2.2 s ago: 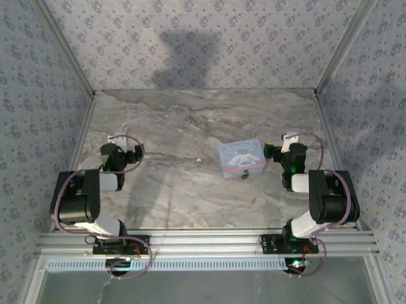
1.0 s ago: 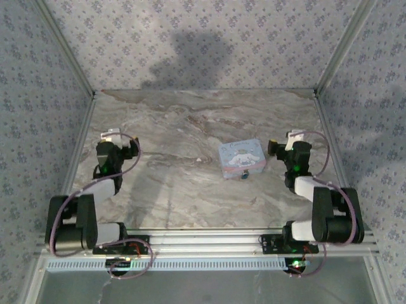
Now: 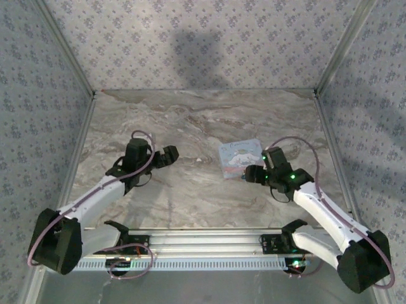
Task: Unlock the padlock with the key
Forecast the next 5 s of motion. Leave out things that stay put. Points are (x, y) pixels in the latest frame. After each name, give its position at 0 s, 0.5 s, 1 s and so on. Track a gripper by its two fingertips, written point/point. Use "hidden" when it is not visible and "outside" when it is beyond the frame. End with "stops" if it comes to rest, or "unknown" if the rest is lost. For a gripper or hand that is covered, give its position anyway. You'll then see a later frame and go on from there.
small metal key: (252, 201) hidden hidden hidden hidden hidden hidden (225, 162) (221, 159) (221, 158) (219, 155)
robot's left gripper: (158, 157)/(175, 151) (163, 159)/(179, 153) (163, 160)/(180, 154) (163, 160)/(180, 154) (162, 160)/(179, 154) (167, 155)/(182, 147) (189, 156)/(196, 144) (213, 155)/(218, 146) (221, 155)/(223, 151) (222, 153)/(222, 153) (219, 143)/(219, 143)
robot's right gripper: (249, 173)/(266, 176) (249, 198)/(260, 201) (252, 200)/(259, 201) (254, 201)/(258, 201) (253, 200)/(253, 200) (249, 196)/(249, 196) (239, 175)/(239, 175) (228, 161)/(228, 161) (224, 159)/(224, 159) (225, 157)/(225, 157) (230, 153)/(234, 154)

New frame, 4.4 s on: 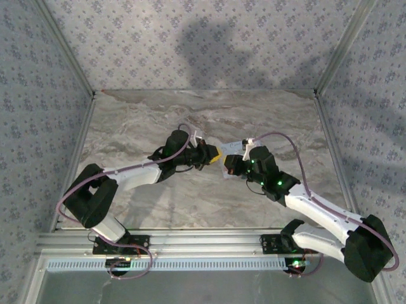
light blue cartoon tin box: (242, 158) (242, 158) (242, 158) (242, 158) (242, 158) (242, 158) (242, 158) (239, 158) (234, 157) (223, 155) (218, 154)
small teal padlock: hidden hidden hidden (245, 175) (245, 175) (245, 175) (245, 175) (241, 174) (232, 173) (217, 170) (211, 169)
small metal key: (221, 159) (219, 155) (217, 152) (216, 149) (221, 151) (234, 155) (247, 160) (252, 161) (251, 161) (241, 161) (232, 158)
robot's left gripper: (222, 154)/(222, 154) (219, 145)/(219, 145) (219, 143)/(220, 143) (219, 143)/(220, 143) (215, 143)/(219, 142) (210, 157)/(223, 153) (215, 169)/(229, 165) (214, 171)/(228, 166) (198, 164)/(212, 159) (183, 158)/(196, 151) (176, 157)/(191, 154)
robot's right gripper: (225, 158)/(225, 158) (232, 153)/(237, 154) (219, 153)/(223, 153) (218, 151)/(219, 151) (221, 153)/(221, 153) (249, 158)/(249, 158) (255, 161)/(255, 161) (255, 161)/(255, 161) (254, 162)/(254, 162) (246, 164)/(246, 164) (233, 159)/(233, 159)

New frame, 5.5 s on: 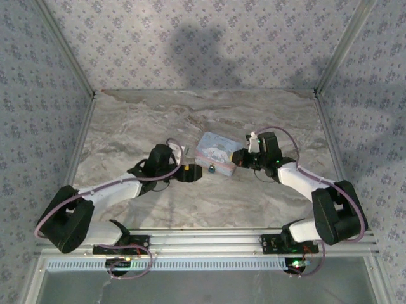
robot's left gripper: (189, 168)/(202, 170) (192, 171)/(205, 173) (197, 175)/(209, 178) (202, 170)/(214, 173) (207, 168)/(217, 171) (208, 167)/(216, 169) (212, 166)/(217, 167) (214, 166)/(218, 167) (214, 167)/(218, 168) (214, 168)/(218, 168) (215, 174)/(219, 174)

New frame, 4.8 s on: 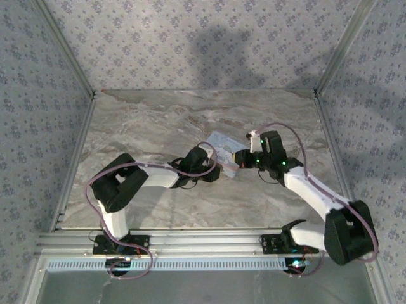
small metal key: (232, 156) (236, 175) (235, 178) (233, 179) (232, 177) (233, 176) (232, 176) (231, 175) stops
robot's left gripper: (215, 172)/(219, 172) (217, 174)/(221, 174) (219, 173)/(223, 172) (222, 170)/(226, 169) stops
robot's right gripper: (234, 157)/(234, 157) (240, 175)/(240, 175) (237, 189)/(237, 189) (236, 182)/(236, 182) (235, 181)/(235, 181) (235, 180)/(235, 180) (233, 181)/(233, 181) (232, 178)/(232, 178) stops

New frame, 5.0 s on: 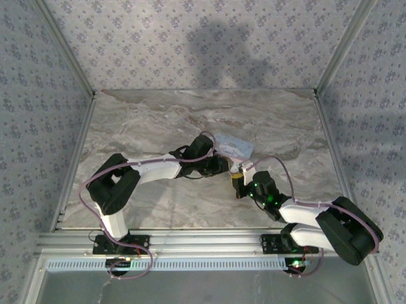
light blue cartoon tin box: (231, 153) (231, 152) (231, 151) (232, 150) (231, 148) (231, 145) (234, 143) (235, 143) (235, 143) (234, 146) (233, 148)
small metal key: (231, 172) (231, 171) (231, 170) (231, 169) (230, 165) (231, 161) (234, 159) (235, 159) (235, 161) (234, 163) (233, 165)
robot's left gripper: (225, 170)/(228, 169) (225, 170)/(228, 169) (226, 170)/(229, 169) (226, 168)/(230, 167) (226, 166)/(229, 164) (228, 162)/(231, 160) (229, 161)/(232, 159) (230, 161)/(233, 160) (229, 162)/(233, 161) (228, 164)/(231, 163) (227, 165)/(231, 164)
robot's right gripper: (233, 177)/(233, 177) (232, 175)/(232, 175) (232, 175)/(232, 175) (233, 172)/(233, 172) (232, 169)/(232, 169) (232, 163)/(232, 163) (234, 162)/(234, 162) (235, 163)/(235, 163) (236, 164)/(236, 164) (234, 167)/(234, 167) (234, 168)/(234, 168)

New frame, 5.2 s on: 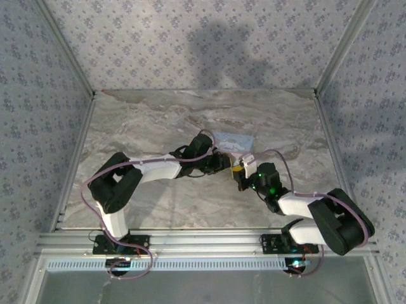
small metal key: (232, 165) (231, 170) (227, 172) (226, 174) (225, 173) (225, 172) (226, 170) (227, 169) (225, 170) stops
robot's left gripper: (227, 166)/(230, 165) (219, 170)/(226, 166) (207, 173)/(216, 167) (216, 176)/(222, 170) (218, 176)/(222, 171) (222, 172)/(224, 168) (223, 169)/(224, 169) (222, 168)/(222, 168) stops
robot's right gripper: (233, 169)/(233, 169) (232, 174)/(232, 174) (228, 175)/(228, 175) (227, 176)/(227, 176) (226, 176)/(226, 176) (225, 175)/(225, 175) (228, 169)/(233, 170) (234, 163)/(248, 157) (226, 176)/(237, 162) (221, 185)/(226, 171) (221, 179)/(224, 171)

